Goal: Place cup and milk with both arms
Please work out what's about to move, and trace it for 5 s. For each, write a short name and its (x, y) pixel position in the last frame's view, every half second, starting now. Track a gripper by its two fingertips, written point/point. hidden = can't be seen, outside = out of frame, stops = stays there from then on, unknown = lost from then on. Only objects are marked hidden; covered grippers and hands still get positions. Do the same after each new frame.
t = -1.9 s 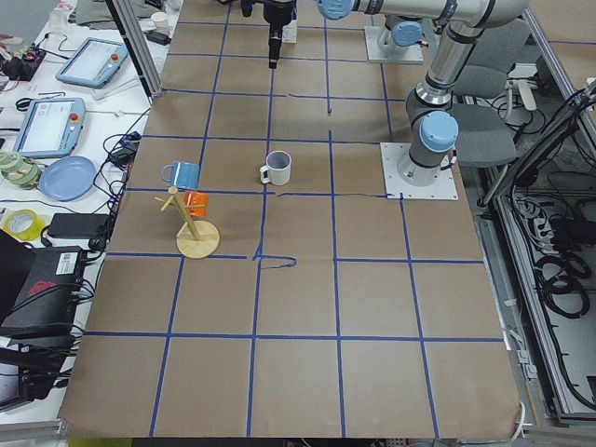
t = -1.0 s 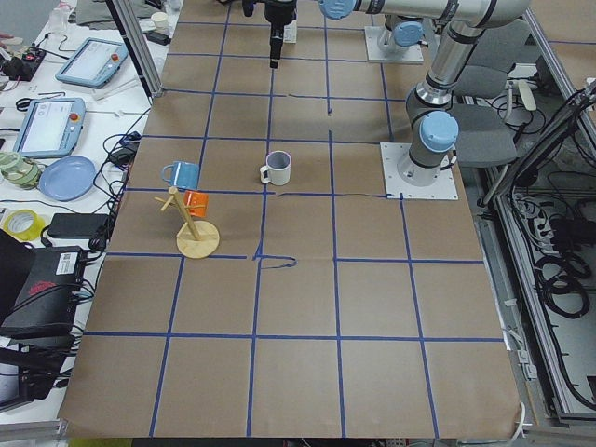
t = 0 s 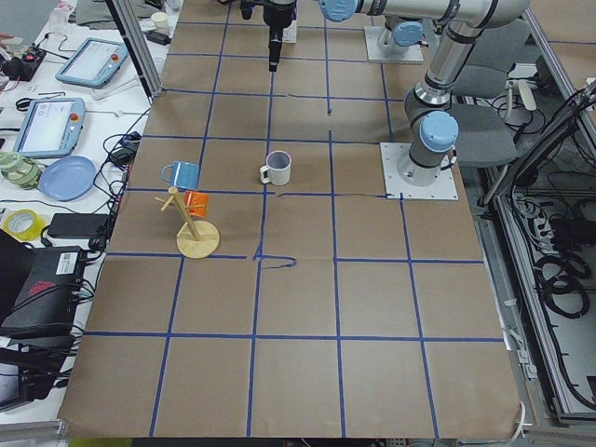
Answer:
white mug: (277, 169) (277, 169) (277, 169) (277, 169) (277, 169) (275, 163) (273, 155) (271, 146) (276, 116) (283, 83) (289, 85)
left gripper: (273, 72)/(273, 66) (272, 97)/(272, 91) (270, 122)/(270, 115) (272, 147)/(272, 140) (276, 172)/(276, 164) (275, 174)/(275, 165) (273, 163)/(273, 156) (271, 153)/(271, 147) (278, 122)/(277, 116) (286, 88)/(285, 82) (293, 89)/(292, 83)

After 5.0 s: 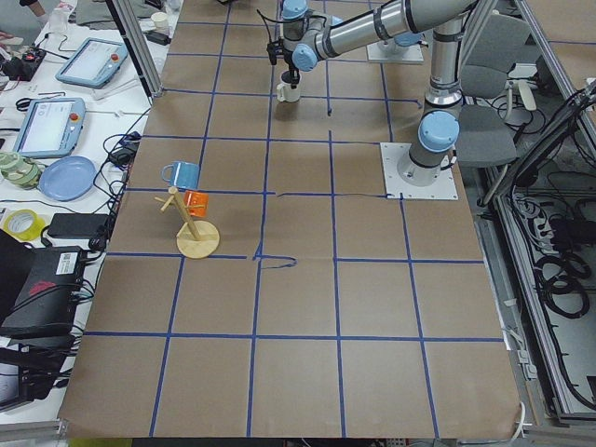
left gripper: (293, 89)/(292, 83) (275, 89)/(275, 83) (263, 87)/(263, 80) (267, 76)/(267, 70) (271, 66)/(271, 60) stops

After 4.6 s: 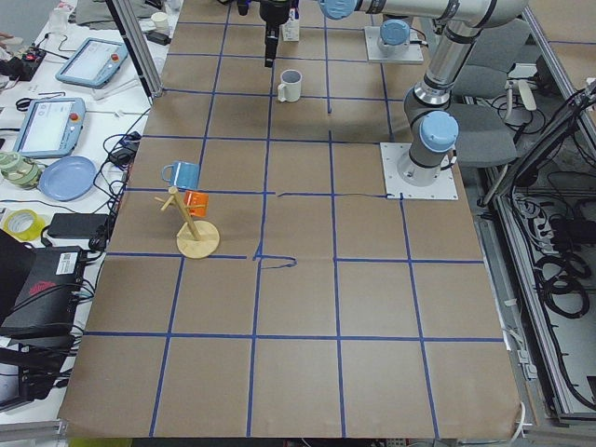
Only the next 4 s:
blue and white milk carton: (291, 19) (291, 30) (292, 42) (292, 52) stops
right gripper: (292, 7)/(292, 2) (292, 18)/(292, 13) (292, 29)/(292, 23) (292, 39)/(292, 32) (290, 36)/(290, 29) (289, 33)/(289, 26) outside outside outside

